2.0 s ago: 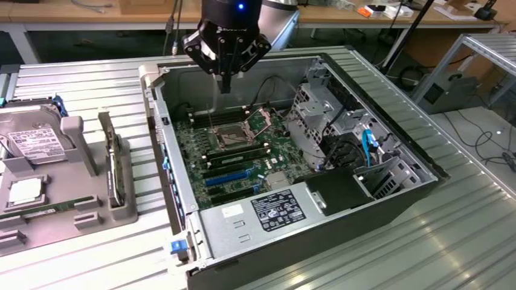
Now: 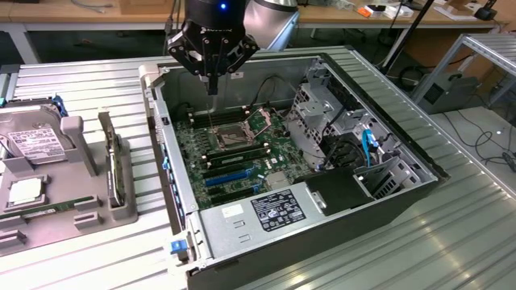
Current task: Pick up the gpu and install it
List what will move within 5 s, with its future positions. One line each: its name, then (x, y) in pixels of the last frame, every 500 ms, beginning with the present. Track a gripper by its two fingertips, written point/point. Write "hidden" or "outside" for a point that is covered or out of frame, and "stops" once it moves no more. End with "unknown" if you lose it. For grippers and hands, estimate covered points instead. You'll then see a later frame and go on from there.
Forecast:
gripper: (212, 91)/(212, 91) (210, 91)/(210, 91) (208, 91)/(208, 91) (206, 92)/(206, 92) (203, 92)/(203, 92) (200, 92)/(199, 92) (197, 93)/(196, 93) (194, 93)/(194, 93) (191, 93)/(191, 93) stops

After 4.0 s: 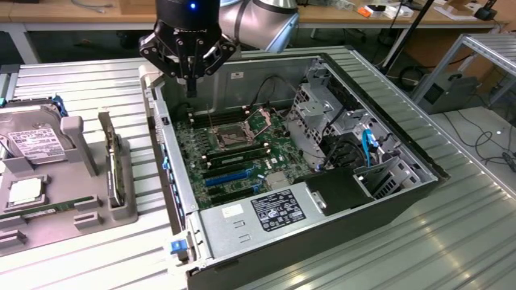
gripper: (191, 93)/(191, 93) (190, 94)/(189, 94) (188, 94)/(188, 94) (187, 94)/(186, 94) (184, 94)/(184, 94) (182, 94)/(181, 95) (180, 95)/(179, 95) (178, 95)/(177, 95) (175, 95)/(174, 95) (171, 96)/(171, 96) (169, 96)/(169, 96)

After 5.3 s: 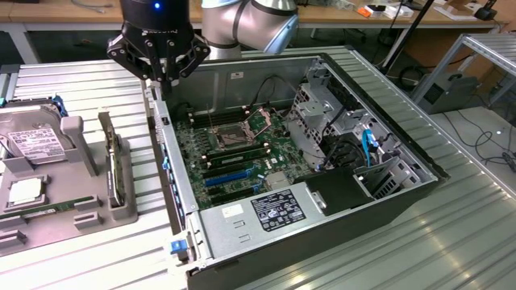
gripper: (167, 96)/(167, 96) (164, 97)/(164, 97) (160, 97)/(160, 97) (157, 98)/(157, 98) (155, 98)/(154, 98) (153, 98)/(152, 98) (149, 98)/(149, 98) (147, 99)/(146, 99) (144, 99)/(143, 99) (139, 100)/(139, 100) (136, 100)/(135, 100)

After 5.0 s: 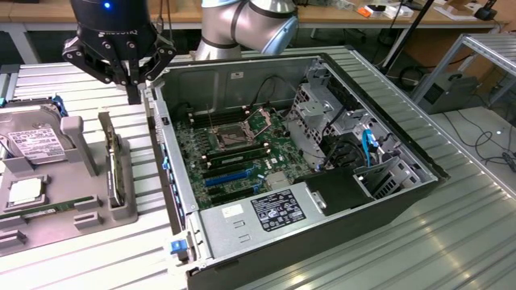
gripper: (136, 100)/(135, 100) (131, 101)/(131, 101) (126, 101)/(126, 101) (122, 102)/(121, 102) (116, 103)/(115, 103) (115, 103)/(114, 103) stops

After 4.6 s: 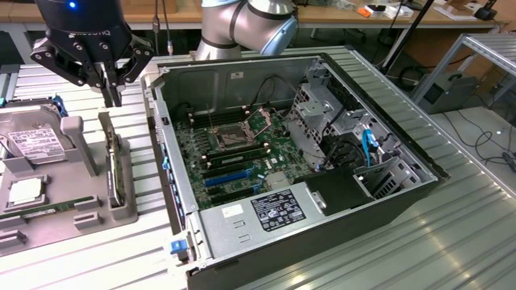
gripper: (118, 103)/(112, 103) (121, 103)/(108, 104) (127, 102)/(102, 104) (127, 103)/(102, 105) (128, 106)/(102, 108) (128, 108)/(103, 110) (128, 110)/(103, 113) (128, 112)/(103, 115) (128, 115)/(104, 117) (128, 117)/(104, 119) (129, 119)/(105, 121)

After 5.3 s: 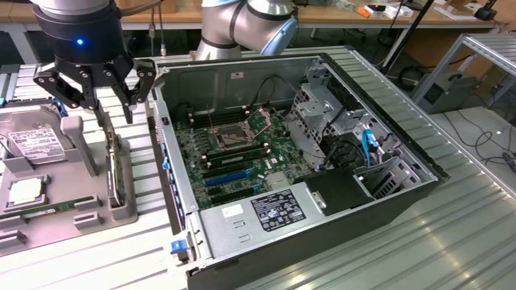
gripper: (129, 120)/(105, 122) (129, 121)/(105, 123) (129, 122)/(105, 125) (129, 124)/(105, 126) (128, 125)/(105, 128) (128, 126)/(104, 129) (128, 128)/(104, 130) (126, 129)/(103, 132) stops

